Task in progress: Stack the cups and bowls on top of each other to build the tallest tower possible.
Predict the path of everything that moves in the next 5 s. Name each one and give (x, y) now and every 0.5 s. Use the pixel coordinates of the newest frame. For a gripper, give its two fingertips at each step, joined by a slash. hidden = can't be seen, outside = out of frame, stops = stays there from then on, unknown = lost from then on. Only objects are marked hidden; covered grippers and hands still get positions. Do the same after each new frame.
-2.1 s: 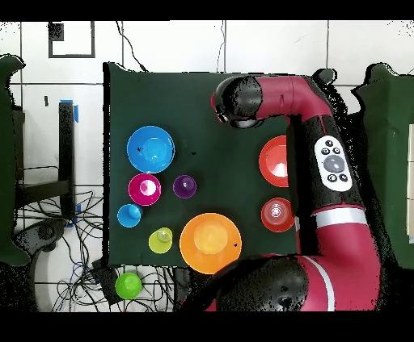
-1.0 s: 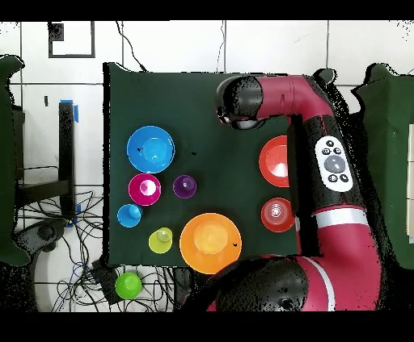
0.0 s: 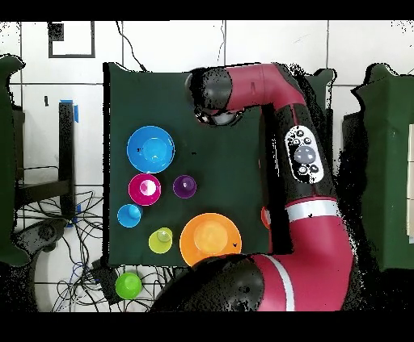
yellow cup: hidden hidden hidden (235, 101) (218, 99) (222, 99) (232, 100) stops
gripper: (217, 113)/(217, 113) (212, 112)/(212, 112) (224, 110)/(224, 110) (224, 103)/(224, 103) (209, 104)/(209, 104) (214, 107)/(214, 107) (226, 109)/(226, 109) (229, 109)/(229, 109) (229, 108)/(229, 108) (228, 110)/(228, 110) (227, 114)/(227, 114)

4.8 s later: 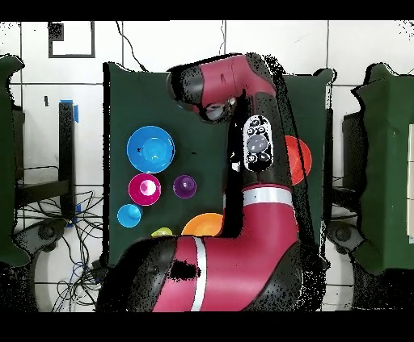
gripper: (227, 112)/(227, 112) (226, 117)/(226, 117) (226, 118)/(226, 118) (226, 118)/(226, 118) (225, 116)/(226, 116) (220, 117)/(230, 110) (220, 117)/(230, 110) (220, 113)/(231, 106) (219, 102)/(231, 96) (209, 101)/(222, 95) (196, 122)/(209, 118)

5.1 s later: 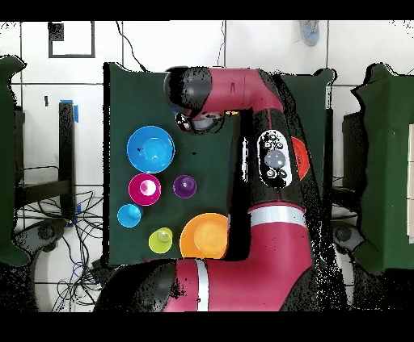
gripper: (195, 130)/(208, 126) (198, 141)/(211, 138) (197, 145)/(210, 143) (193, 149)/(206, 147) (197, 157)/(210, 155) (196, 161)/(209, 159) (194, 164)/(207, 162) (189, 166)/(202, 165) (190, 168)/(203, 167) (191, 165)/(204, 164) (191, 164)/(204, 163)

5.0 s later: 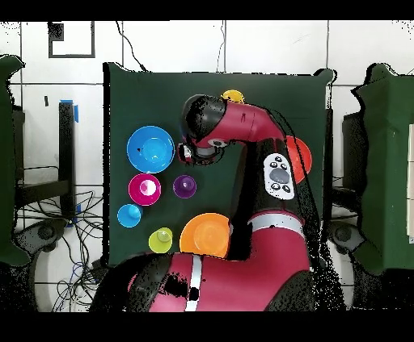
gripper: (191, 164)/(203, 163) (191, 163)/(204, 162) (194, 165)/(207, 165) (194, 168)/(207, 168) (192, 167)/(205, 167) (192, 170)/(204, 169) (192, 174)/(204, 174) (191, 180)/(203, 180) (190, 183)/(202, 183) (189, 183)/(201, 183) (192, 179)/(200, 179)

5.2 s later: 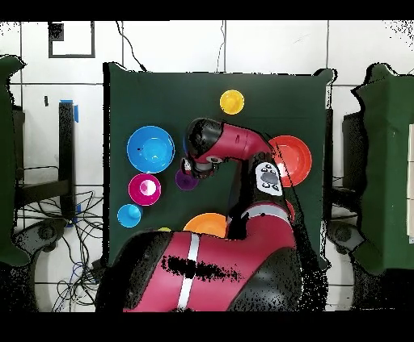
purple cup: (187, 179) (185, 178) (186, 174) (191, 161) (200, 146) (211, 137) (210, 131) (212, 123) (224, 117) (230, 118) (229, 122)
gripper: (196, 177)/(196, 177) (195, 177)/(195, 177) (197, 176)/(197, 176) (203, 160)/(203, 160) (216, 146)/(216, 146) (226, 139)/(226, 139) (226, 133)/(226, 133) (227, 126)/(227, 126) (239, 118)/(239, 118) (245, 121)/(245, 121) (241, 124)/(241, 124)

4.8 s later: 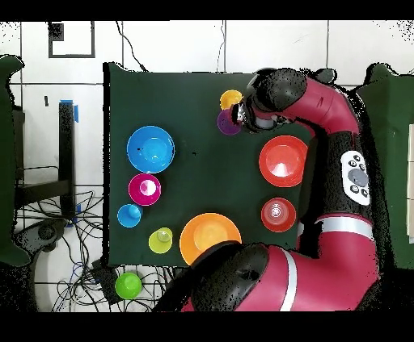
purple cup: (230, 122) (228, 121) (226, 121) (228, 122) (232, 120) (236, 113) (238, 106) (237, 103) stops
gripper: (243, 123)/(243, 123) (240, 123)/(240, 123) (239, 122)/(239, 122) (241, 124)/(241, 124) (246, 122)/(246, 122) (249, 114)/(249, 114) (252, 106)/(252, 106) (251, 105)/(251, 105) (249, 105)/(249, 105) stops

